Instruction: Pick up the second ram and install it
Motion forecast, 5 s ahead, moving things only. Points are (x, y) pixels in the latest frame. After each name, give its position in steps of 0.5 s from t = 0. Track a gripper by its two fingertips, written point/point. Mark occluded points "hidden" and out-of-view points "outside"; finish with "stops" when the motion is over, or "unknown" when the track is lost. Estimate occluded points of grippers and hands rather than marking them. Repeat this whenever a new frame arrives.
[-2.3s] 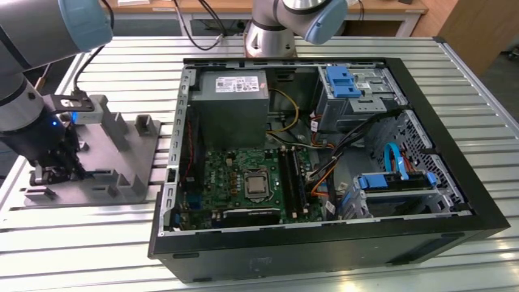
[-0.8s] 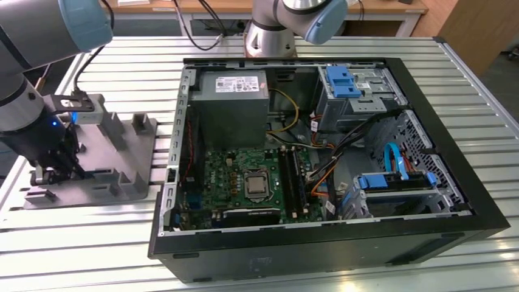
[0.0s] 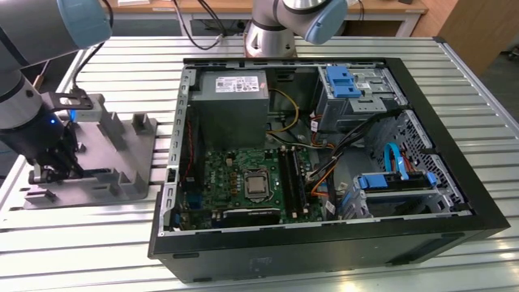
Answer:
RAM stick: (75, 174) (71, 172) (70, 170) (68, 169) (66, 167) (65, 166) (64, 164) (63, 163) (61, 161) (60, 160) (58, 158)
gripper: (80, 177)/(79, 179) (78, 175)/(77, 177) (76, 173)/(76, 175) (75, 172)/(74, 174) (74, 170)/(73, 172) (72, 169)/(72, 171) (71, 167)/(70, 169) (70, 166)/(69, 168) (68, 165)/(68, 167) stops

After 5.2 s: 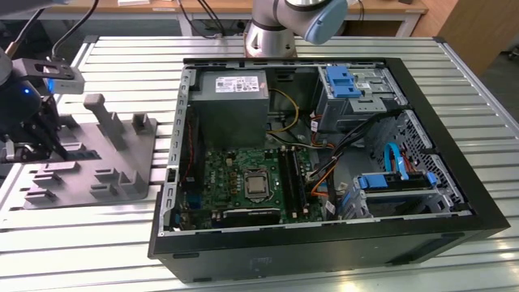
RAM stick: (58, 157) (56, 156) (55, 155) (54, 154) (53, 153) (52, 151) (51, 150) (49, 148) (48, 146) (46, 144) (45, 142)
gripper: (65, 161)/(64, 163) (64, 160)/(63, 162) (62, 159)/(62, 161) (62, 158)/(61, 160) (60, 157)/(60, 159) (59, 155)/(58, 157) (57, 153)/(56, 156) (55, 152)/(54, 154) (54, 150)/(53, 152) (52, 148)/(51, 150) (51, 147)/(50, 149)

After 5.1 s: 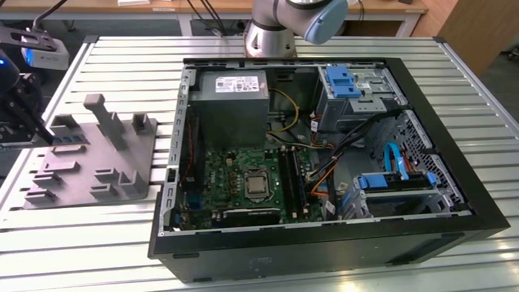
RAM stick: (45, 142) (43, 140) (42, 139) (40, 138) (39, 136) (37, 134) (34, 132) (32, 129) (30, 126) (27, 124) (25, 122)
gripper: (50, 146)/(49, 149) (49, 145)/(48, 147) (48, 144)/(47, 146) (46, 142)/(45, 144) (45, 141)/(44, 143) (43, 139)/(42, 141) (41, 137)/(40, 139) (38, 134)/(37, 136) (36, 132)/(35, 134) (34, 130)/(33, 132) (32, 128)/(31, 130)

